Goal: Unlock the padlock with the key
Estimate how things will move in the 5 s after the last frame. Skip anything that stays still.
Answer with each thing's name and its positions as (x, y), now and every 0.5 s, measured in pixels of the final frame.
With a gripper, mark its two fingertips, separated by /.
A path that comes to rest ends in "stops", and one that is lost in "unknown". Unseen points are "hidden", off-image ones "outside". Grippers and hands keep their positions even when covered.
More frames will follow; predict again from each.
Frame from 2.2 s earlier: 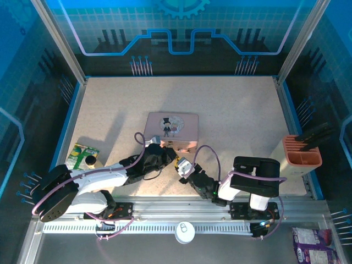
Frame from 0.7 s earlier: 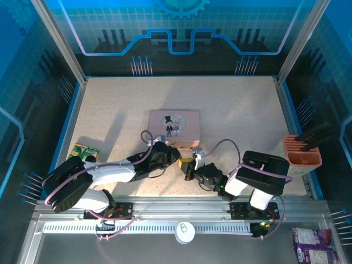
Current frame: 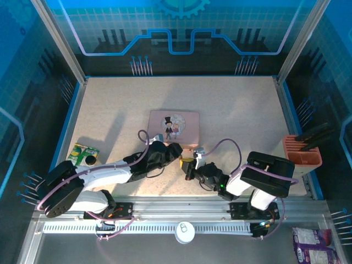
robot's left gripper: (174, 154)/(181, 148) (150, 143)/(161, 138) (140, 136)/(152, 132) (145, 127)/(157, 124) (148, 130)/(159, 127) (152, 135)/(162, 132) (153, 138)/(163, 135) stops
robot's right gripper: (182, 160)/(183, 160) (181, 161)/(181, 161) (181, 161)/(183, 160) (180, 159)/(185, 158) (178, 152)/(185, 150) (183, 148)/(189, 146) (183, 146)/(187, 146) (183, 145)/(186, 146) stops

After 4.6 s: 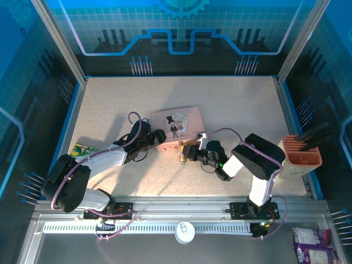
pink tin box: (178, 129) (178, 129) (178, 129) (178, 129) (178, 130) (179, 130) (180, 130) (181, 129) (183, 128) stops
brass padlock: (182, 154) (182, 154) (181, 154) (181, 154) (182, 154) (183, 155) (182, 155) (183, 154) (186, 151) (189, 148) (193, 145)
small metal key: (183, 163) (183, 163) (182, 163) (182, 163) (182, 164) (181, 164) (180, 164) (180, 162) (183, 157) (185, 153) (188, 150)
robot's left gripper: (153, 139)/(163, 135) (153, 139)/(163, 135) (153, 140)/(163, 135) (153, 140)/(163, 135) (153, 140)/(163, 136) (155, 142)/(165, 137) (156, 143)/(166, 138) (158, 143)/(167, 139) (163, 143)/(173, 138) stops
robot's right gripper: (182, 148)/(185, 148) (182, 147)/(184, 147) (182, 149)/(184, 149) (181, 148)/(182, 148) (184, 149)/(184, 149) (186, 149)/(186, 149) (188, 149)/(188, 149) (189, 148)/(189, 148) (194, 144)/(194, 145) (197, 142)/(197, 142) (200, 140)/(200, 140)

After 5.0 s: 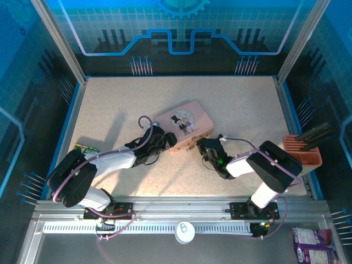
brass padlock: (193, 145) (199, 147) (206, 148) (213, 153) (212, 169) (210, 172) stops
small metal key: (188, 150) (196, 153) (204, 157) (213, 164) (214, 179) stops
robot's left gripper: (164, 143)/(173, 138) (163, 143)/(173, 138) (155, 139)/(167, 136) (135, 146)/(150, 145) (124, 148)/(141, 145) (124, 148)/(141, 145) (123, 148)/(141, 145) (120, 132)/(140, 130) (112, 129)/(133, 130) (114, 126)/(134, 127) (115, 124)/(133, 125)
robot's right gripper: (200, 140)/(200, 140) (204, 137)/(204, 137) (211, 135)/(211, 135) (216, 147)/(216, 147) (213, 163)/(213, 163) (208, 165)/(208, 165) (204, 163)/(211, 161) (207, 130)/(227, 124) (226, 131)/(246, 126) (225, 131)/(244, 126) (224, 128)/(242, 123)

